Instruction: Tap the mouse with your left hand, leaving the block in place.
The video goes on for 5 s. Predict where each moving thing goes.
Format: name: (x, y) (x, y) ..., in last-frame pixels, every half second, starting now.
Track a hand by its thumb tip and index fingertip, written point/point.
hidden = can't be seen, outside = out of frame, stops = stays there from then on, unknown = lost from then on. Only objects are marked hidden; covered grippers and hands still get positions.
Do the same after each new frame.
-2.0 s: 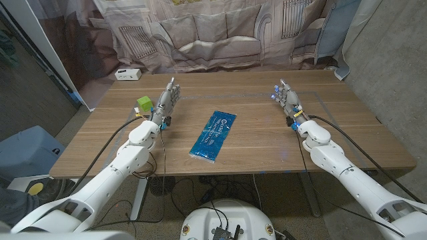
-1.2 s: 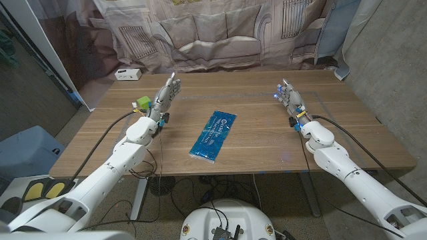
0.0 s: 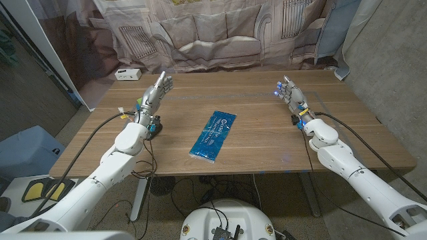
left robot hand: (164, 72)/(170, 77) (161, 75)/(168, 79) (157, 79)/(164, 83) (151, 82)/(158, 85) (145, 85)/(151, 87) (138, 87)/(144, 90) (131, 90)/(138, 92) (124, 95)/(131, 97) (120, 100)/(128, 101) (115, 103)/(123, 103) (122, 107)/(121, 103)

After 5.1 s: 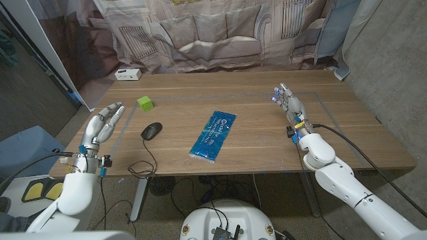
left robot hand: (123, 107)/(121, 103) (134, 111)/(123, 102) (141, 116)/(125, 104) (145, 117)/(127, 104) (147, 118)/(128, 105) (149, 119)/(129, 107) (152, 120)/(132, 110) (154, 121)/(135, 113) (157, 124)/(139, 117) (160, 127)/(142, 122) (161, 129)/(144, 126)
right robot hand: (282, 84)/(276, 89) (283, 84)/(277, 90) (283, 85)/(277, 90) (284, 86)/(278, 91) (286, 86)/(280, 92) (287, 85)/(281, 91) (288, 85)/(282, 91) (290, 85)/(284, 90) stops

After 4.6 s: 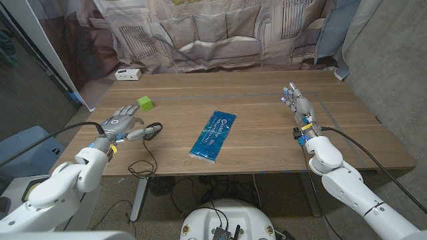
left robot hand: (160, 127)/(143, 123) (161, 129)/(144, 126) (161, 131)/(145, 129) (163, 133)/(146, 131) stops

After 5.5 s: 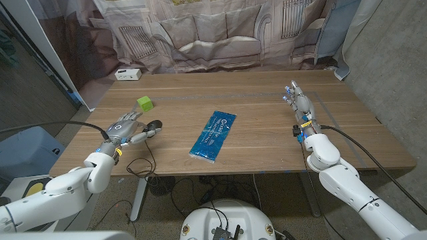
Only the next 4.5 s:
left robot hand: (161, 129)/(146, 127) (160, 126)/(146, 123) (161, 125)/(147, 109) (160, 120)/(146, 106) (160, 113)/(146, 102) (159, 104)/(146, 96) (157, 95)/(149, 92) (158, 88)/(153, 89) (160, 82)/(159, 86) (161, 76)/(167, 82)

